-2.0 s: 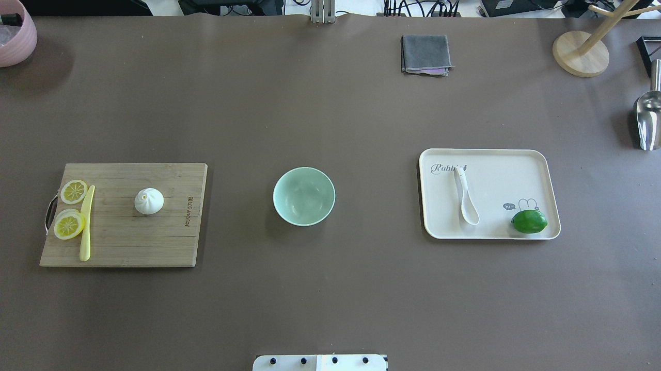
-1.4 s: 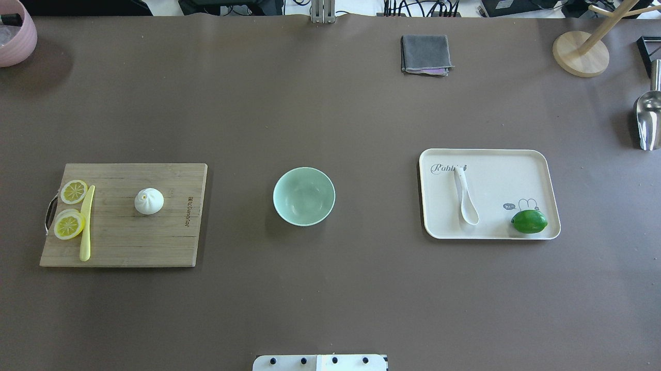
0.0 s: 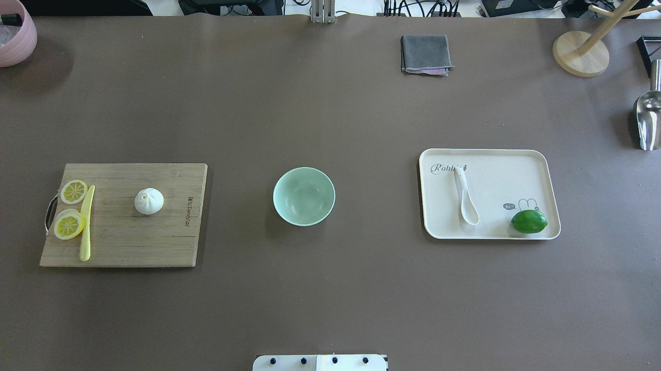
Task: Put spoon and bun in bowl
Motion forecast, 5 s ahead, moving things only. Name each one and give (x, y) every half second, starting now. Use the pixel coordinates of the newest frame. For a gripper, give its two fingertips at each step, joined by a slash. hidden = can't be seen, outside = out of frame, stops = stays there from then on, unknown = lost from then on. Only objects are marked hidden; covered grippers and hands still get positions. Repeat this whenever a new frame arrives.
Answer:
robot's left gripper: outside outside outside (40, 98)/(73, 105) (92, 117)/(127, 125) (118, 135)/(152, 145) (121, 140)/(155, 151) stops
robot's right gripper: outside outside outside (623, 132)/(660, 124) (551, 140)/(591, 138) (493, 156)/(533, 156) (460, 172)/(497, 171) (448, 177)/(484, 175) (445, 178)/(479, 177) (449, 182)/(481, 180) (454, 186)/(474, 185)

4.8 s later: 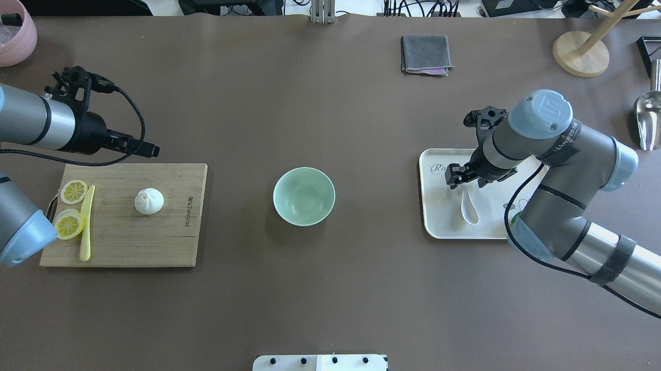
white ceramic spoon: (467, 198) (467, 197) (466, 195) (453, 189) (433, 182) (404, 182) (360, 187) (321, 188) (309, 190) stops
white steamed bun: (149, 201) (149, 201) (149, 201) (149, 201) (150, 201) (156, 195) (169, 182) (179, 175) (186, 173) (224, 173) (277, 186)
robot's left gripper: (122, 141)/(156, 152) (122, 141)/(156, 152) (122, 147)/(156, 157) (119, 175)/(153, 187) (131, 198)/(157, 208) (143, 199)/(152, 202) (161, 184)/(166, 186) (173, 178)/(176, 179) (175, 178)/(178, 179) (213, 170)/(217, 171) (283, 194)/(287, 194)
robot's right gripper: (451, 184)/(479, 183) (454, 186)/(472, 185) (457, 180)/(464, 180) (444, 172)/(451, 172) (426, 163)/(433, 163) (400, 160)/(408, 161) (358, 166)/(366, 167) (316, 167)/(323, 168) (306, 171)/(313, 172) (304, 146)/(337, 153) (378, 134)/(417, 139)

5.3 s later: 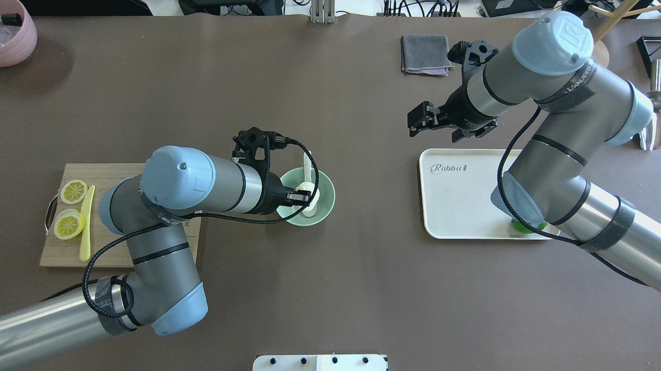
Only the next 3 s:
white steamed bun: (307, 196) (308, 210) stops
robot's left gripper: (300, 199)/(304, 199) (284, 190)/(310, 192) (224, 153)/(263, 157) (76, 99)/(123, 110) outside outside outside
robot's right gripper: (413, 133)/(451, 138) (450, 135)/(488, 139) (550, 140)/(586, 135) (617, 147)/(654, 140) outside outside outside

